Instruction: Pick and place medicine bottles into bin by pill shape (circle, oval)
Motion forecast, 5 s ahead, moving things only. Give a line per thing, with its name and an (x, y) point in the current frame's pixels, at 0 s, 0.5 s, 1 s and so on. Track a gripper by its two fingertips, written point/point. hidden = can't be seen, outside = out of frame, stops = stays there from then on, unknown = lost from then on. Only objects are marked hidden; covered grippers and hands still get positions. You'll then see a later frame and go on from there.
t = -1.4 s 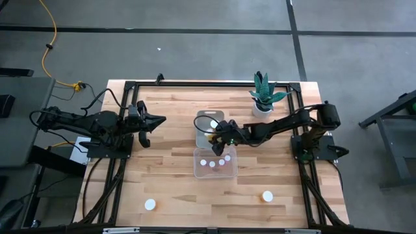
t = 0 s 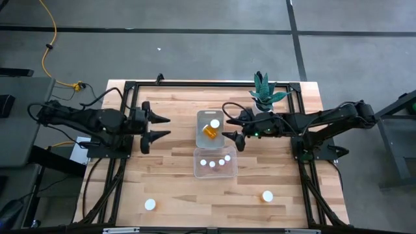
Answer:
amber pill bottle with white cap: (151, 205) (151, 205) (151, 205) (151, 205) (151, 205) (151, 205) hidden hidden hidden hidden (188, 127)
robot's left gripper: (171, 121)/(171, 131) (170, 149)/(167, 161) (153, 192)/(149, 205) (154, 197)/(151, 212) (154, 197)/(152, 210) (152, 198)/(150, 212) (153, 197)/(152, 210) (152, 198)/(151, 211) (153, 198)/(152, 209) (152, 192)/(152, 203) (170, 134)/(171, 143)
robot's right gripper: (223, 133)/(227, 122) (229, 127)/(229, 126) stops

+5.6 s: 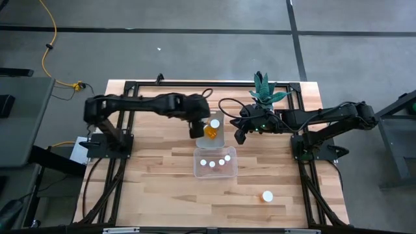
robot's left gripper: (203, 115)/(204, 123) (203, 116)/(204, 124) (204, 118)/(204, 125) (204, 116)/(205, 127) (206, 108)/(208, 119) (189, 118)/(189, 122) (180, 129)/(180, 129) stops
robot's right gripper: (230, 122)/(230, 122) (230, 122)/(230, 122) (230, 122)/(230, 122) (230, 122)/(230, 122) (230, 122)/(230, 122) (227, 121)/(227, 121) (224, 125)/(224, 125) (221, 127)/(221, 126) (249, 174)/(251, 161) (260, 198)/(270, 189) (261, 197)/(275, 192)

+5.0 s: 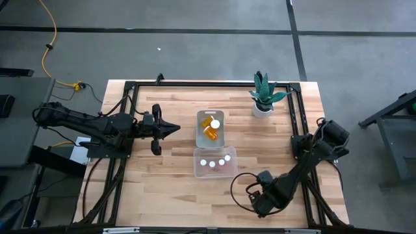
amber pill bottle with white cap: hidden hidden (255, 171) (229, 142) (215, 133) hidden hidden hidden hidden (218, 140) (218, 140)
robot's left gripper: (180, 127)/(180, 127) (180, 127)/(180, 127) (180, 127)/(180, 127) (179, 131)/(179, 131) (178, 130)/(178, 130) (178, 128)/(178, 128) (178, 126)/(178, 126) (177, 126)/(177, 126) (174, 125)/(174, 125) (176, 119)/(176, 119) (167, 125)/(167, 125)
robot's right gripper: (261, 197)/(275, 192) (264, 199)/(274, 195) (265, 186)/(272, 181) (227, 144)/(230, 135) (222, 136)/(222, 128) (221, 144)/(220, 137) (221, 146)/(220, 137) (223, 144)/(222, 133) (230, 136)/(233, 125) (235, 128)/(237, 122) (233, 129)/(234, 128)

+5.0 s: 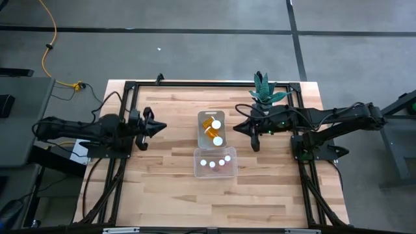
robot's left gripper: (167, 125)/(167, 125) (166, 134)/(166, 134) (164, 134)/(164, 134) (164, 134)/(164, 134) (163, 133)/(163, 133) (163, 133)/(163, 133) (163, 133)/(163, 133) (163, 133)/(163, 133) (163, 132)/(163, 132) (163, 135)/(163, 135) (163, 137)/(163, 137)
robot's right gripper: (233, 129)/(234, 128) (238, 132)/(238, 132) (257, 132)/(257, 132) (271, 126)/(271, 126) (266, 132)/(266, 132) (262, 134)/(262, 134) stops

